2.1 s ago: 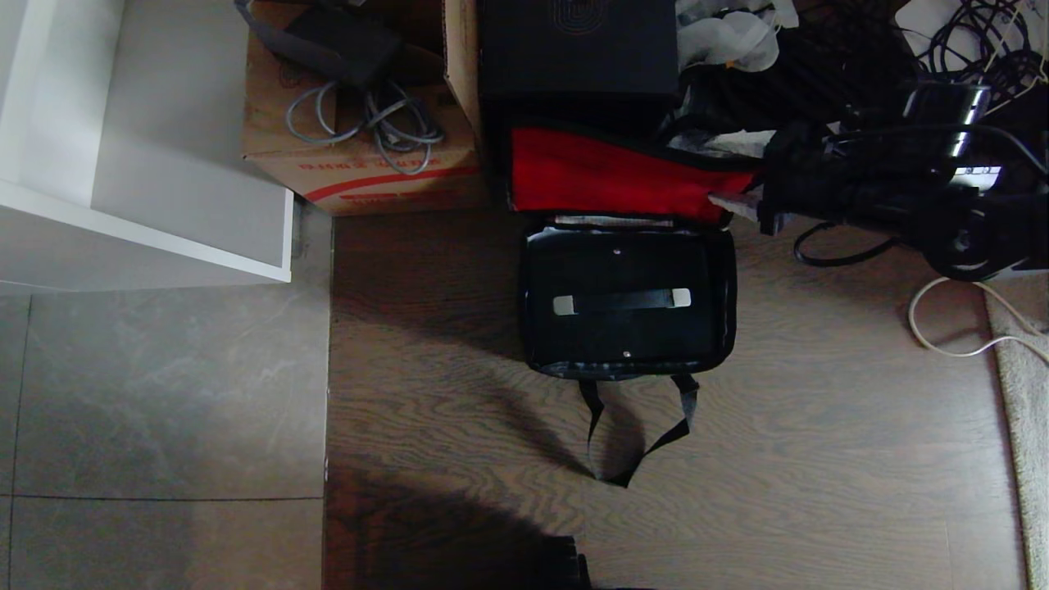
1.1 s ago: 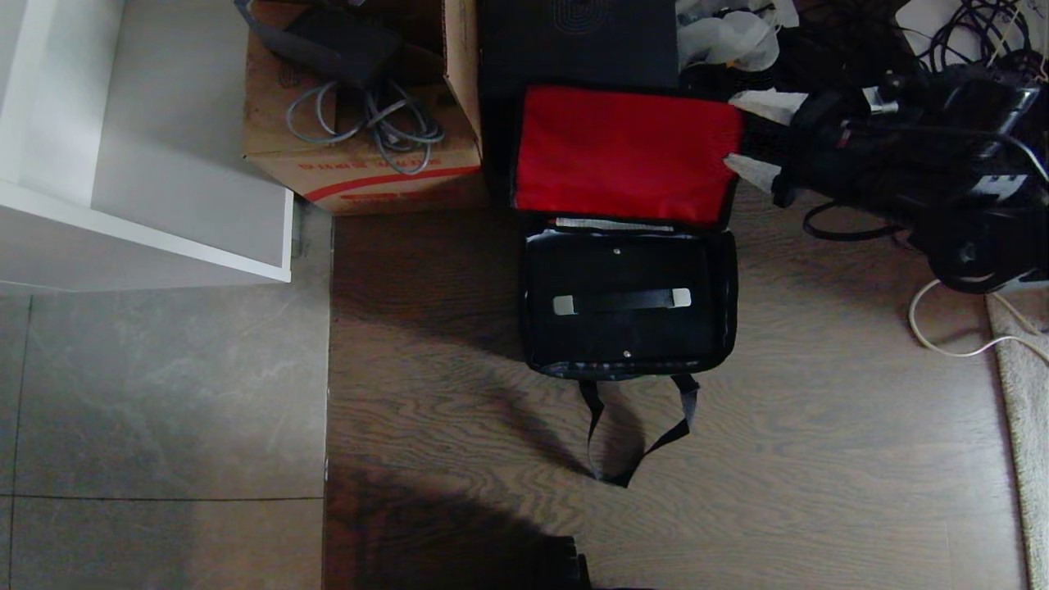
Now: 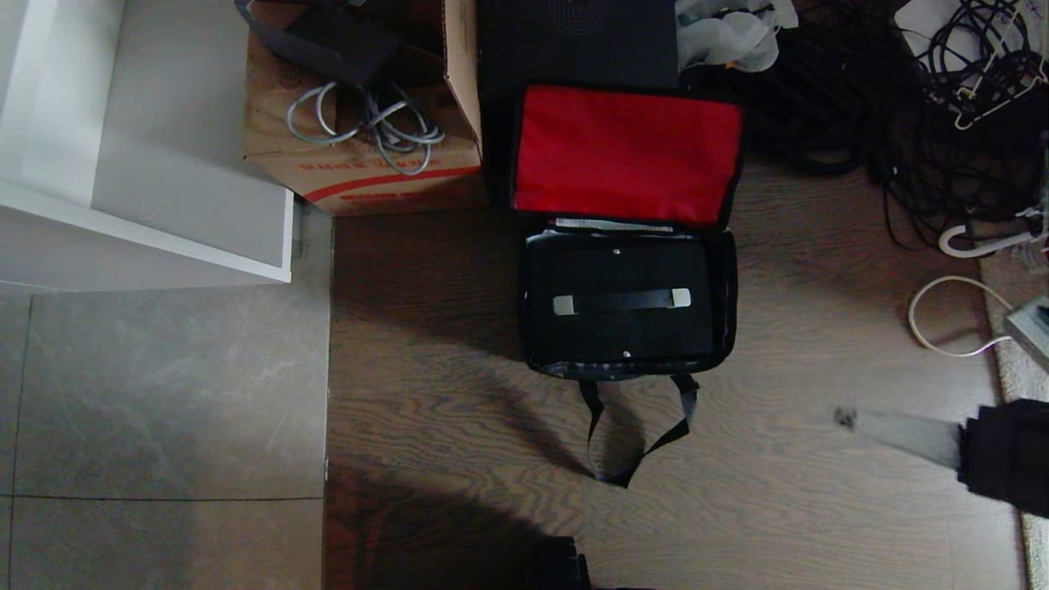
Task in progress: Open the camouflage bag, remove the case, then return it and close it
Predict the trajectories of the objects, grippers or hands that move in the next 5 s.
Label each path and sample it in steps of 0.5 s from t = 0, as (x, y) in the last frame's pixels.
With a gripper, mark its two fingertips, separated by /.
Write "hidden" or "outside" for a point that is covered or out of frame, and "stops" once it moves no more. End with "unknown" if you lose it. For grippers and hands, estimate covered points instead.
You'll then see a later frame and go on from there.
robot's right gripper: (843, 410)/(844, 411) outside outside outside stops

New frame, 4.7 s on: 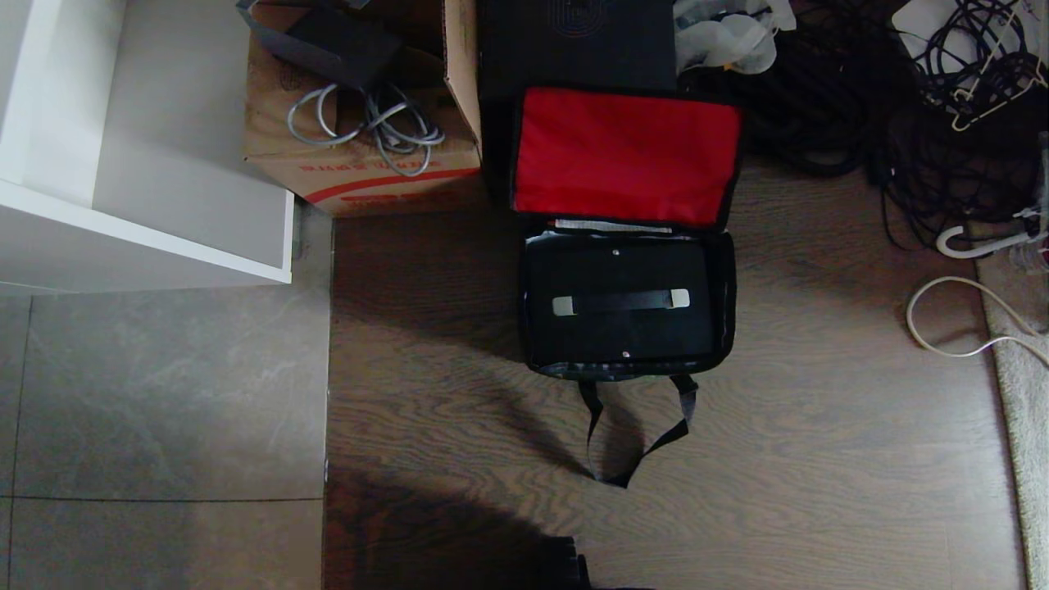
camouflage bag with red-lined lid: (626, 236) (626, 236) (618, 259) (611, 284) stops
black case with handle: (621, 302) (621, 302) (616, 317) (610, 333) stops
robot's right gripper: outside outside outside outside outside outside (1021, 471)/(1023, 470) (752, 401)/(753, 400) (603, 385)/(624, 370) (598, 363)/(621, 317) (612, 327)/(615, 274)

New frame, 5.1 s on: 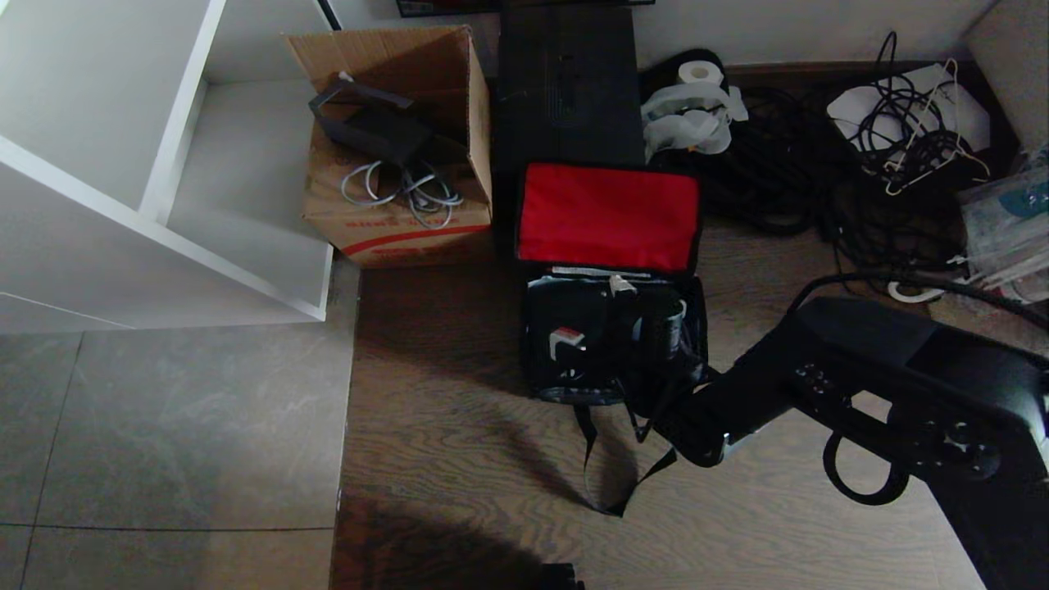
robot's right gripper: (610, 328)/(613, 275) (609, 346)/(610, 290) (604, 341)/(609, 284) (598, 341)/(604, 286) (597, 321)/(608, 270) (608, 321)/(620, 273) (613, 326)/(627, 283) (615, 330)/(626, 289) (619, 329)/(629, 290) (619, 336)/(623, 320) (614, 337)/(614, 335)

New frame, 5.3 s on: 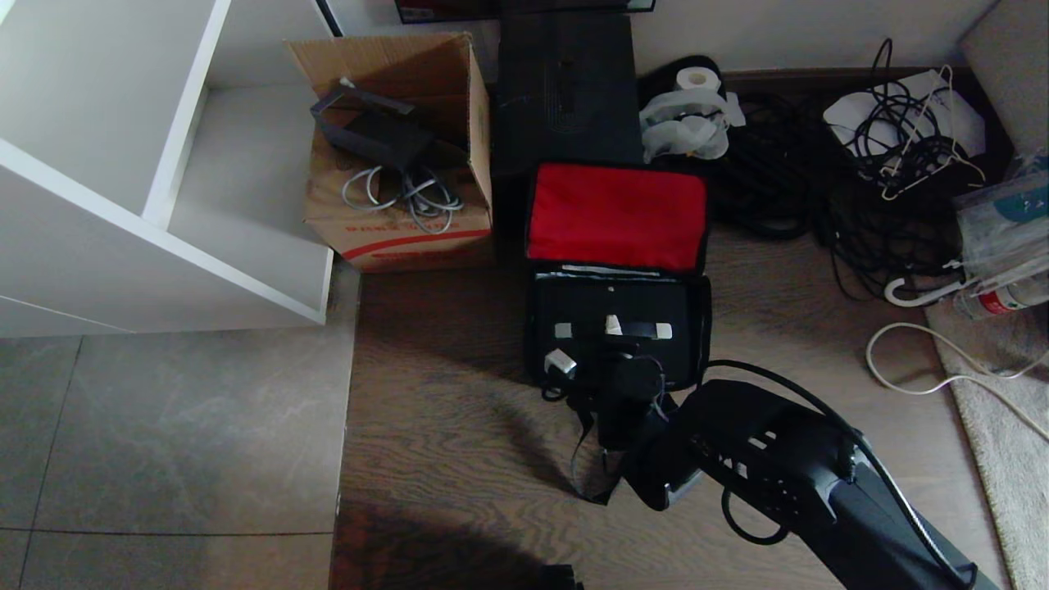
camouflage bag with red-lined lid: (618, 280) (617, 288) (616, 293) (615, 290) (612, 284) (606, 280) (608, 279) (604, 289) (601, 305) (601, 315) (601, 327)
black case with handle: (613, 331) (611, 337) (610, 338) (611, 332) (609, 325) (606, 319) (608, 317) (605, 328) (600, 348) stops
robot's right gripper: (610, 349)/(611, 346) (600, 344)/(601, 341) (601, 322)/(603, 319) (603, 301)/(604, 298) (605, 289)/(607, 285) (603, 280)/(605, 276) (606, 277)/(608, 273) (603, 292)/(604, 288) (593, 321)/(595, 318) (594, 334)/(595, 330) (593, 348)/(594, 345)

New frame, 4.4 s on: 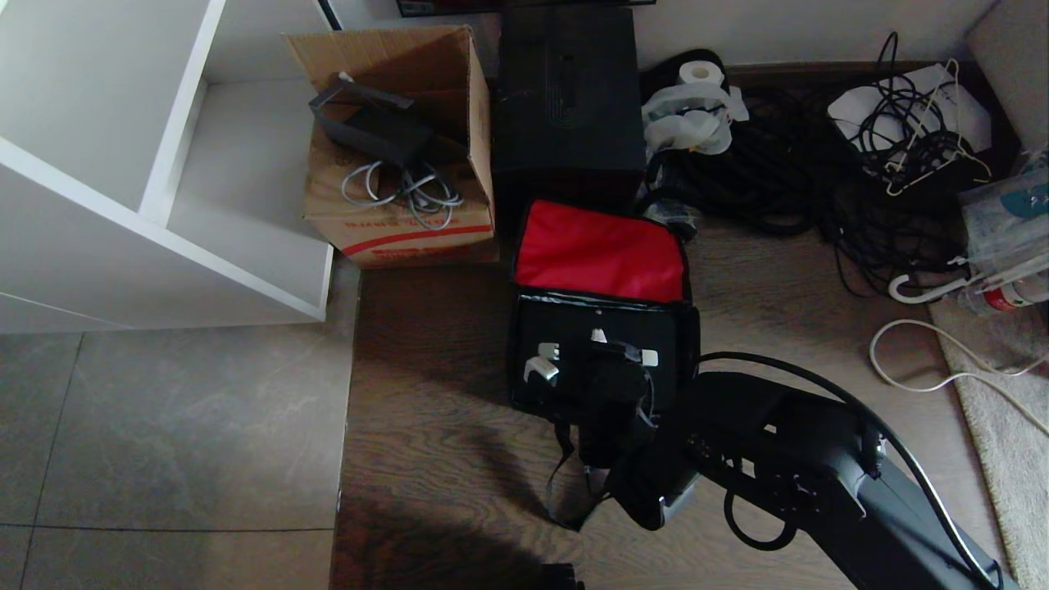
black case with handle: (598, 354) (598, 355) (598, 355) (596, 352) (595, 349) (595, 349) (595, 349) (598, 325) (597, 302) (600, 297) (615, 289)
robot's right gripper: (593, 331)/(594, 328) (593, 345)/(594, 342) (589, 360)/(595, 339) (590, 350)/(601, 322) (594, 354)/(602, 331) (597, 351)/(597, 348) (596, 337)/(596, 335) (589, 286)/(590, 283) (592, 255)/(594, 252) (599, 246)/(600, 242) (615, 235)/(617, 231)

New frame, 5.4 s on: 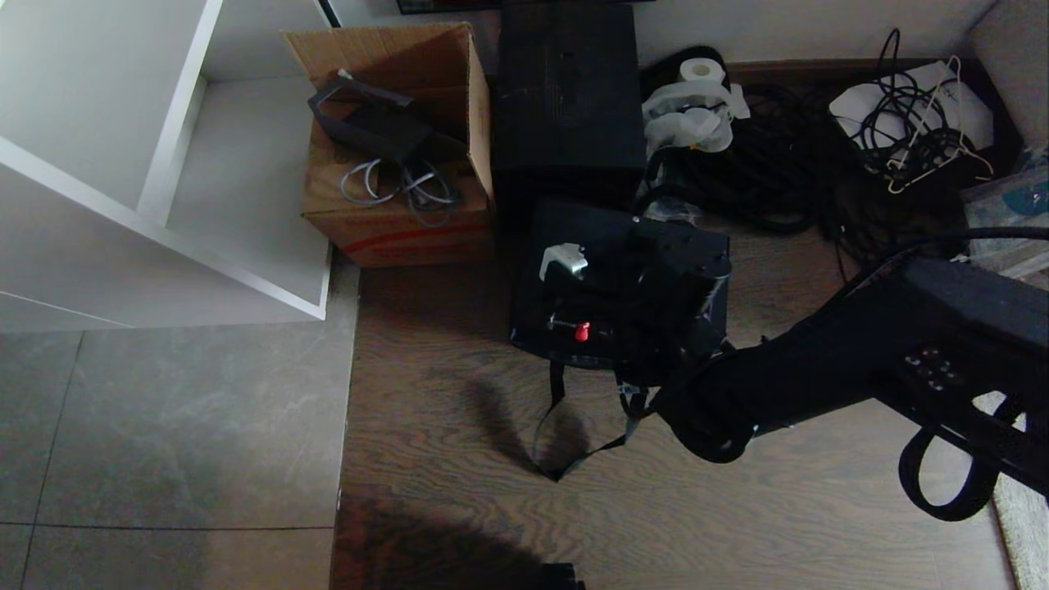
black case with handle: (628, 280) (649, 274) (684, 265) (724, 263) (783, 269) (821, 274) (854, 285) (839, 303) (825, 319) (813, 330) (803, 339)
robot's right gripper: (630, 222)/(632, 218) (659, 209)/(661, 204) (709, 197)/(712, 192) (767, 193)/(770, 189) (836, 203)/(840, 198) (892, 202)/(896, 197) (933, 213)/(937, 208) (908, 251)/(911, 247) (877, 284)/(880, 281) (854, 303)/(856, 301) (828, 338)/(844, 320)

